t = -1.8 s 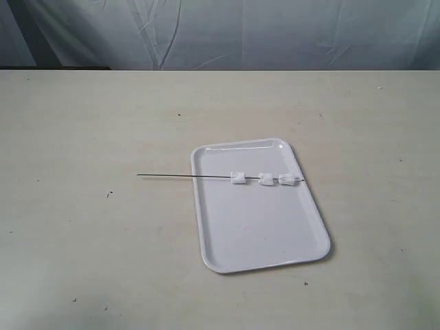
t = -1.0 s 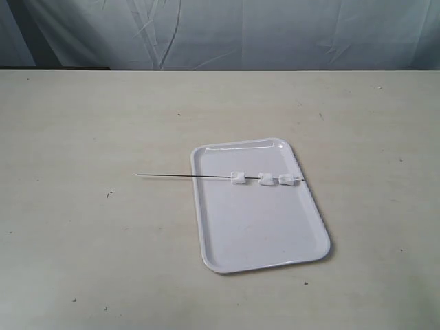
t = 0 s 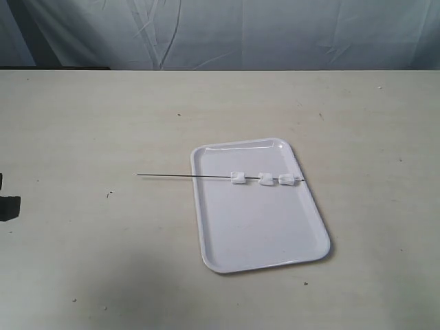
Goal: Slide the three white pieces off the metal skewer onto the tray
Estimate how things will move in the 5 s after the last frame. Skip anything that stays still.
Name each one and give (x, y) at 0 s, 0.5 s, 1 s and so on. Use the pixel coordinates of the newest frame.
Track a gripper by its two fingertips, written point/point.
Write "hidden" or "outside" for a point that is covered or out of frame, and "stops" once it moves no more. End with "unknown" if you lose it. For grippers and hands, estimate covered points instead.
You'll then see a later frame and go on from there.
metal skewer: (220, 177) (220, 177) (220, 177) (220, 177) (220, 177) (220, 177) (220, 177) (203, 166) (211, 189) (214, 218) (210, 238)
white marshmallow piece: (287, 179) (287, 179) (287, 179) (287, 179) (287, 179) (287, 179) (287, 179) (265, 145) (262, 135) (261, 140) (260, 156)
white marshmallow piece: (266, 179) (266, 179) (266, 179) (266, 179) (266, 179) (266, 179) (266, 179) (249, 151) (250, 147) (251, 157) (250, 174)
white marshmallow piece: (238, 178) (238, 178) (238, 178) (238, 178) (238, 178) (238, 178) (238, 178) (226, 159) (233, 164) (236, 181) (233, 199)
robot's left gripper: outside (58, 176)/(58, 176) (104, 172)/(104, 172) (127, 172)/(127, 172) (150, 160)/(154, 170) (175, 157)/(177, 172) (178, 168)/(181, 183) (173, 181)/(173, 182) (214, 206)/(215, 205) (206, 261)/(206, 261) (203, 270)/(204, 269)
robot's right gripper: outside outside outside (395, 205)/(395, 205) (358, 213)/(358, 213) (340, 192)/(356, 196) (339, 191)/(356, 195) (339, 189)/(356, 194) (316, 133)/(328, 144) (293, 153)/(301, 167) (269, 165)/(277, 176)

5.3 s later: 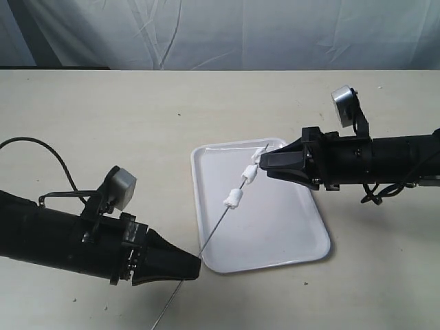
metal skewer: (210, 238) (213, 228) (216, 219) (219, 210) (219, 204) (216, 210) (214, 223) (211, 236) (205, 232) (199, 217) (197, 212)
white marshmallow piece: (260, 156) (256, 153) (252, 150) (251, 143) (250, 134) (247, 134) (248, 138) (248, 142) (244, 154) (238, 167) (235, 173)
white marshmallow piece: (250, 174) (247, 169) (245, 164) (245, 157) (243, 149) (240, 150) (239, 158) (239, 166) (229, 162) (218, 151) (216, 147)
white marshmallow piece: (233, 199) (233, 192) (233, 185) (234, 177) (233, 170) (231, 174) (229, 183) (228, 192) (220, 189) (211, 176) (209, 172)
robot's left gripper: (204, 270)/(204, 269) (204, 266)/(205, 265) (207, 226)/(208, 225) (216, 241)/(217, 241) (218, 228)/(219, 227) (213, 240)/(214, 239) (219, 241)/(220, 241) (214, 257)/(215, 256) (192, 310)/(193, 310) (197, 240)/(198, 240) (200, 242)/(201, 241)
robot's right gripper: (258, 160)/(266, 169) (265, 151)/(275, 159) (255, 136)/(266, 147) (252, 136)/(264, 146) (250, 143)/(262, 154) (244, 135)/(255, 147) (245, 136)/(256, 147) (245, 142)/(250, 147) (243, 142)/(257, 156) (214, 147)/(225, 161) (210, 149)/(222, 163)

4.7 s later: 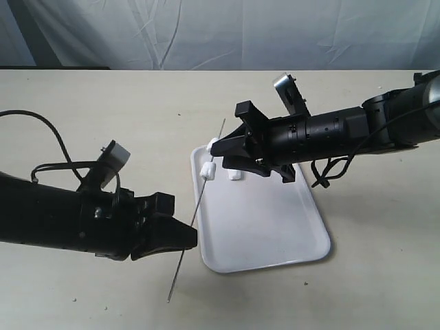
metal skewer: (197, 210) (198, 213) (199, 216) (200, 238) (200, 275) (187, 258) (190, 236) (192, 214) (198, 216) (202, 215) (206, 212)
white marshmallow piece: (214, 146) (217, 148) (220, 150) (227, 149) (236, 146) (234, 162) (221, 177) (209, 193) stops
white marshmallow piece: (208, 171) (210, 173) (212, 175) (215, 197) (218, 232) (200, 216) (201, 194) (201, 173) (206, 176) (211, 176) (216, 172)
robot's left gripper: (198, 241)/(199, 240) (201, 242)/(202, 242) (203, 243)/(204, 242) (204, 252)/(205, 252) (199, 315)/(200, 314) (188, 297)/(189, 297) (189, 263)/(190, 262) (197, 246)/(198, 245) (202, 240)/(203, 239) (211, 233)/(211, 232) (211, 232)/(212, 232)
robot's right gripper: (209, 149)/(221, 163) (210, 149)/(222, 163) (212, 152)/(220, 160) (215, 152)/(223, 160) (230, 148)/(239, 156) (227, 156)/(240, 165) (211, 153)/(226, 167) (201, 152)/(214, 168) (196, 159)/(210, 173) (206, 168)/(222, 180) (209, 170)/(217, 176)

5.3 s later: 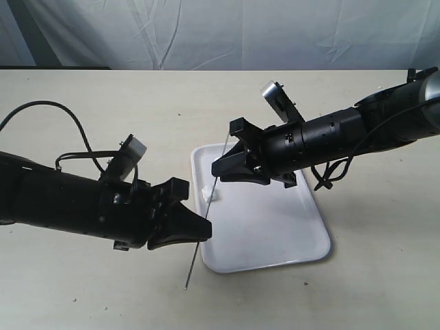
metal skewer: (208, 210) (213, 240) (213, 278) (196, 264) (170, 216) (83, 128) (180, 174) (235, 199) (252, 216) (258, 224) (258, 224)
white marshmallow piece: (219, 169) (229, 168) hidden hidden (235, 192) stops
robot's left gripper: (214, 233)/(215, 233) (227, 254)/(228, 253) outside outside (166, 269)/(167, 269) (83, 164)/(84, 164) (184, 237)/(186, 237) (239, 234)/(240, 233) (237, 229)/(252, 225) (214, 168)/(215, 168) (173, 115)/(173, 115)
robot's right gripper: (210, 170)/(218, 176) (220, 168)/(229, 174) (242, 161)/(252, 165) (236, 168)/(257, 176) (261, 124)/(285, 119) (338, 104)/(371, 94) (386, 88)/(427, 82) (435, 112)/outside outside outside outside

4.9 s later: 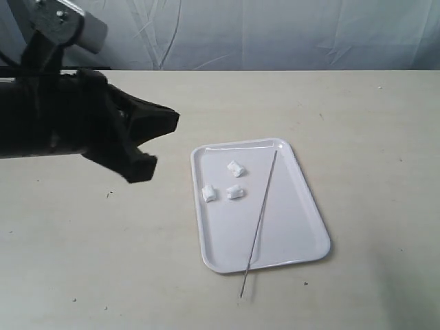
robot's left gripper: (180, 116)/(180, 116) (70, 157)/(70, 157) outside outside outside outside stops

